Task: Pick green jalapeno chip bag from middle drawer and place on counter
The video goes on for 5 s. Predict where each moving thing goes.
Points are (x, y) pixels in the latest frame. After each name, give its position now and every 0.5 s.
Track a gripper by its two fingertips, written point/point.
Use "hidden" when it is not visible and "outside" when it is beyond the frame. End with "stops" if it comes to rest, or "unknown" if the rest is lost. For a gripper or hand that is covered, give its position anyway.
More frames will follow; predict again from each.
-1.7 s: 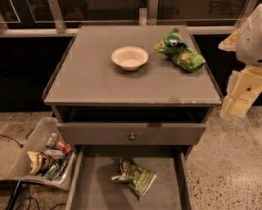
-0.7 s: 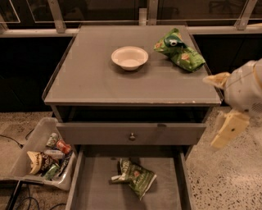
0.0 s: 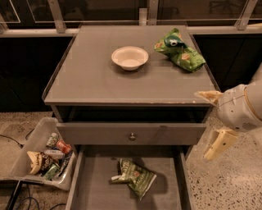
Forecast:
robot gripper: (195, 94)/(206, 158) (181, 108)/(186, 169) (171, 121)/(173, 179) (165, 133)/(164, 186) (160, 139)/(159, 190) (154, 148)/(152, 197) (146, 158)/(144, 204) (142, 162)/(137, 205) (139, 160)/(130, 200) (139, 161)/(128, 195) (137, 165)/(128, 189)

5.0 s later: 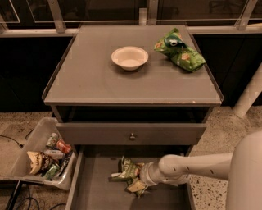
green jalapeno chip bag: (134, 176) (139, 174) (144, 173) (148, 167) (150, 152) (152, 139) (151, 126) (148, 112) (142, 96) (135, 80) (140, 62)
robot gripper: (137, 165)/(128, 189) (142, 164)/(134, 186) (147, 162)/(140, 183) (151, 157)/(146, 176) (155, 142)/(149, 162) (157, 127)/(150, 149) (156, 112)/(149, 136) (154, 96)/(147, 122) (148, 79)/(140, 107) (142, 62)/(134, 91) (147, 45)/(137, 74)

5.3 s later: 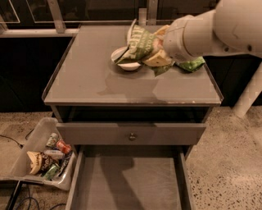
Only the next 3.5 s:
green jalapeno chip bag: (147, 49) (149, 55) (152, 62) (153, 67) (150, 71) (150, 71) (150, 71) (151, 74)
robot gripper: (154, 34)/(143, 62) (157, 41)/(146, 66) (161, 49)/(148, 71) (162, 55)/(150, 75) (159, 60)/(148, 80) (159, 60)/(148, 80) (159, 60)/(148, 80) (160, 58)/(147, 90)

